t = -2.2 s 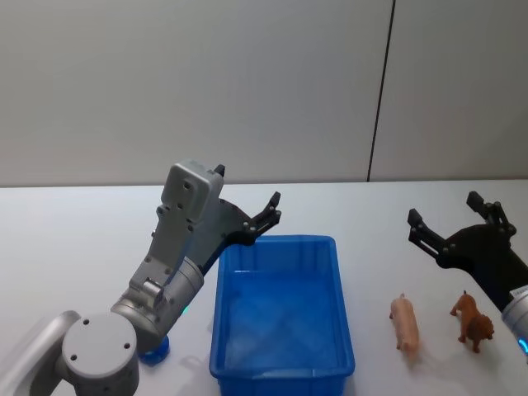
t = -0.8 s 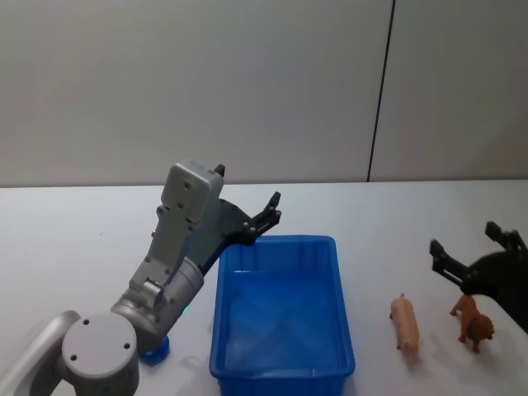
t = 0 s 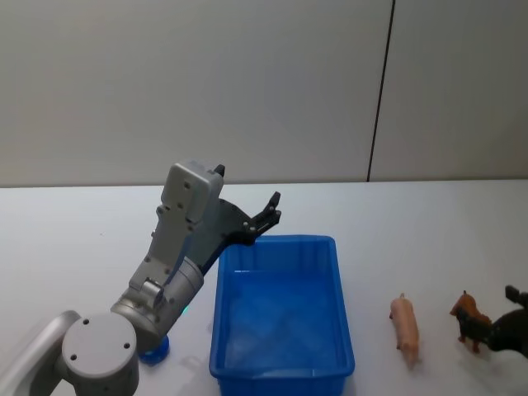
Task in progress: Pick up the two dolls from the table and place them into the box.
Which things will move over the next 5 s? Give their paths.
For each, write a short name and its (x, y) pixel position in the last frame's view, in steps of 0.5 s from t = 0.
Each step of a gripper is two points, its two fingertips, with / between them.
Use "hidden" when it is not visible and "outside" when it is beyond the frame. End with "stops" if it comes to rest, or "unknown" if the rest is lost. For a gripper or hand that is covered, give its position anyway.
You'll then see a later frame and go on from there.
brown toy lion: (473, 321) (473, 321) (471, 313) (457, 283) (411, 265) (342, 290) (273, 314) (249, 323) (253, 322) stops
robot's right gripper: (458, 313)/(505, 293) (455, 334)/(494, 316) (462, 329)/(481, 320) (451, 296)/(470, 286) (406, 259)/(425, 246) (337, 265)/(353, 249) (301, 286)/(327, 259) (316, 283)/(352, 249) (361, 298)/(398, 268) (387, 327)/(424, 300) (396, 346)/(428, 323)

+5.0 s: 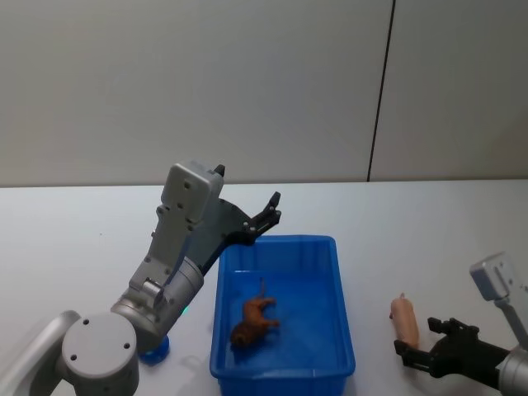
pink toy pig: (405, 328) (403, 321) (386, 291) (344, 260) (297, 313) (281, 357) stops
robot's left gripper: (222, 164)/(275, 191) (222, 164)/(275, 191) (222, 164)/(275, 191) (222, 164)/(275, 191) (222, 164)/(275, 191) (222, 164)/(275, 191) (222, 164)/(275, 191) (207, 176)/(260, 202) (152, 231)/(207, 251) (124, 291)/(179, 307) (123, 325)/(175, 338)
robot's right gripper: (396, 346)/(428, 323) (405, 339)/(420, 330) (398, 312)/(408, 304) (355, 273)/(365, 264) (307, 280)/(324, 261) (309, 281)/(343, 247) (352, 282)/(388, 249) (371, 284)/(408, 252) (376, 284)/(413, 253) stops

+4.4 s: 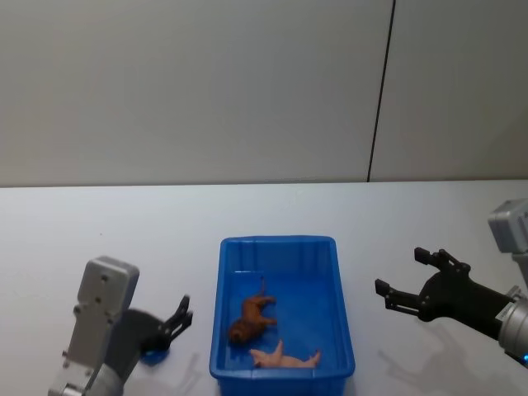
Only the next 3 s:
blue egg-shaped toy: (153, 346) (152, 346) (152, 346) (150, 342) (160, 318) (203, 277) (257, 297)
robot's left gripper: (127, 282)/(182, 298) (122, 321)/(175, 335) (126, 331)/(174, 343) (136, 333)/(164, 341) (147, 308)/(170, 317) (195, 249)/(215, 258) (241, 207)/(283, 231)

